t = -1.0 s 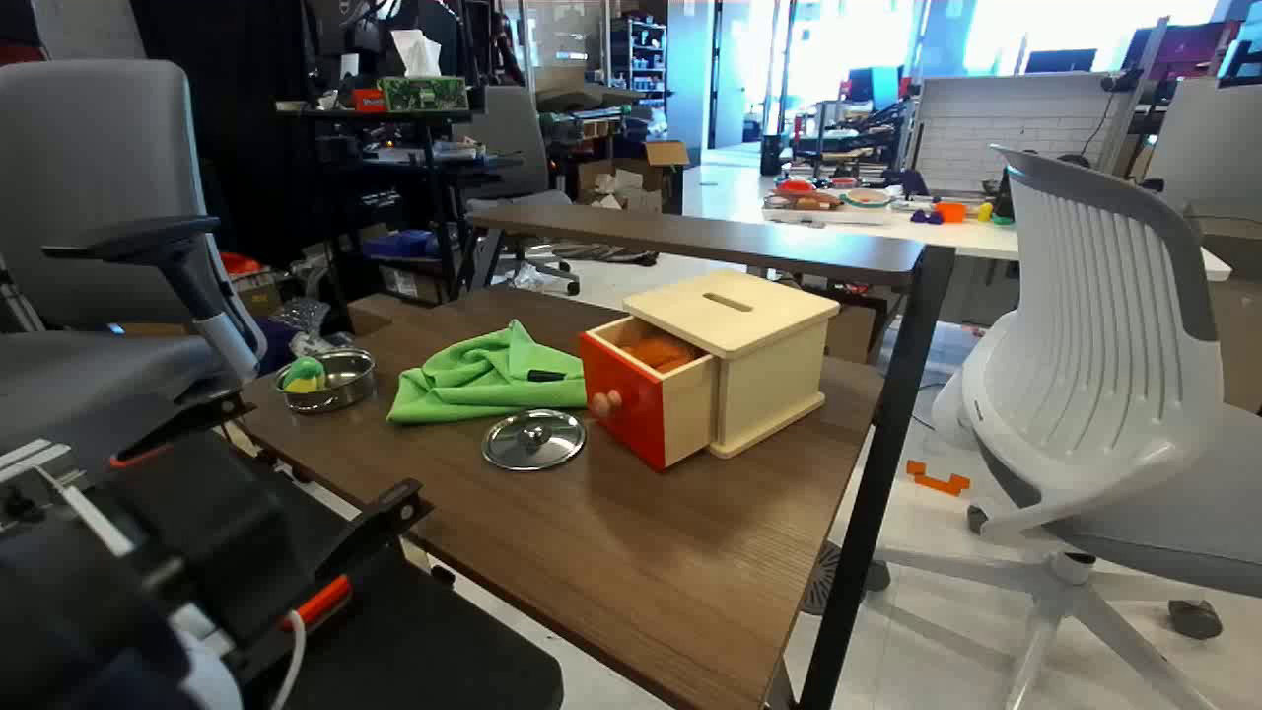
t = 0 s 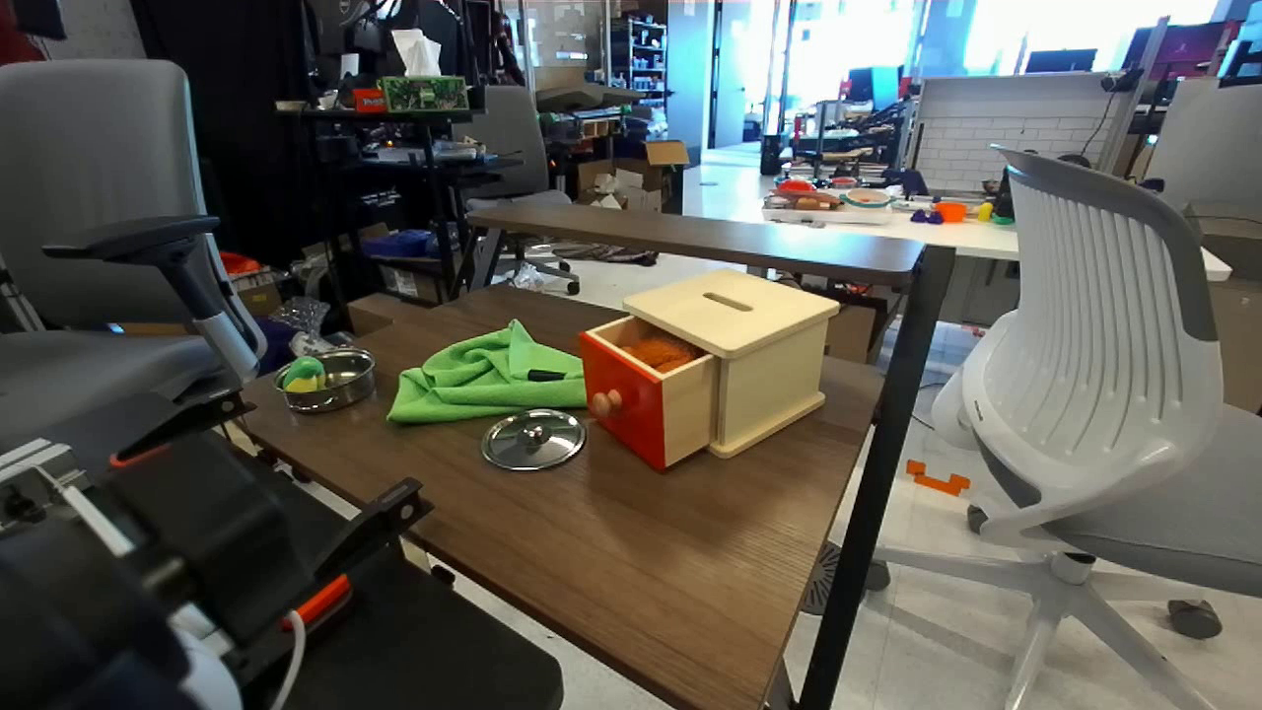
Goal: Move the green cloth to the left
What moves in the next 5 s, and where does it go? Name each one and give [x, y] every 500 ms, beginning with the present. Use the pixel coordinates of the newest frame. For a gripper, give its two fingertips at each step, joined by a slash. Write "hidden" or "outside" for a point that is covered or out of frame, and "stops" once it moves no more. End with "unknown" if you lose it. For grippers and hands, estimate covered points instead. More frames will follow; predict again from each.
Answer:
green cloth: [485, 379] [485, 379] [485, 379] [485, 379] [485, 379] [485, 379] [485, 379] [485, 379] [493, 376] [508, 357] [521, 341]
gripper: [44, 30]/outside outside [404, 132]/[344, 117] [415, 188]/[358, 169] [436, 207]/[384, 192] [492, 263]/[444, 246] [526, 314]/[479, 294] [535, 363]/[489, 340] [547, 388]/[503, 364] [576, 360]/[534, 341] [585, 342]/[543, 331]

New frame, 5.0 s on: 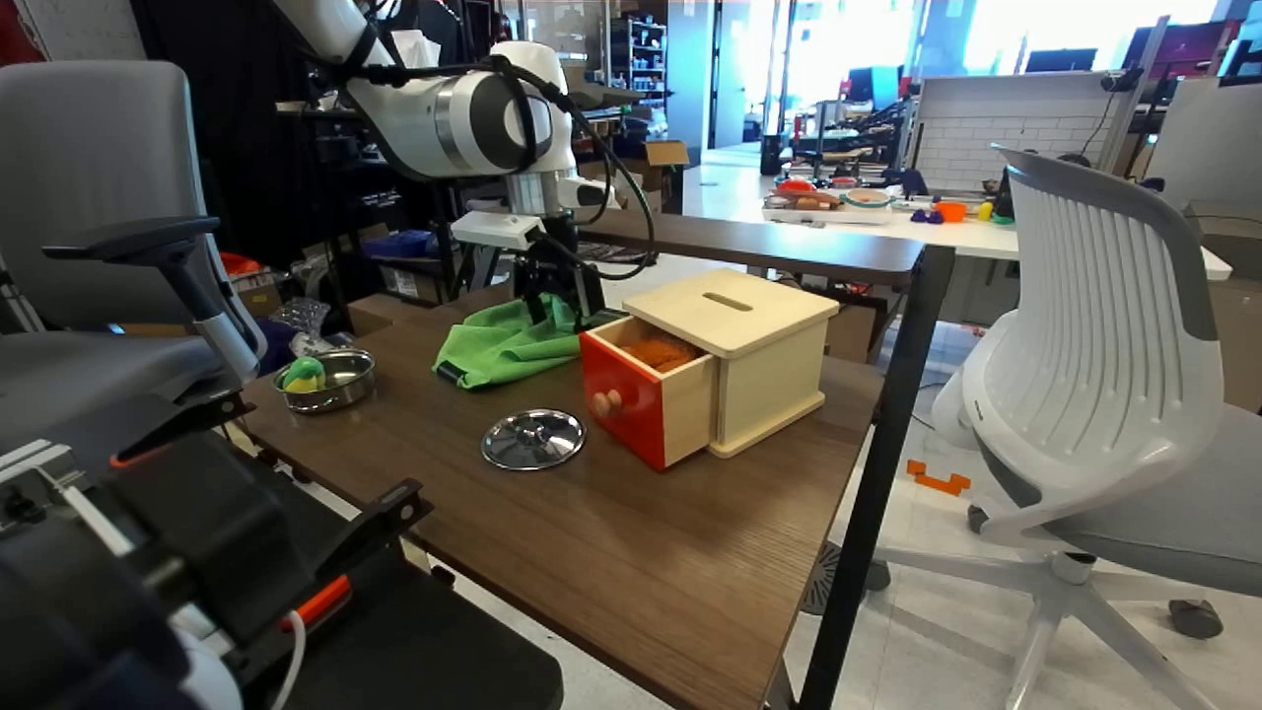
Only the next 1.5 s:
green cloth: [521, 341] [505, 336] [477, 339] [473, 339]
gripper: [585, 342]/[543, 331] [553, 335]/[510, 330] [522, 341]/[475, 341] [519, 307]/[472, 308]

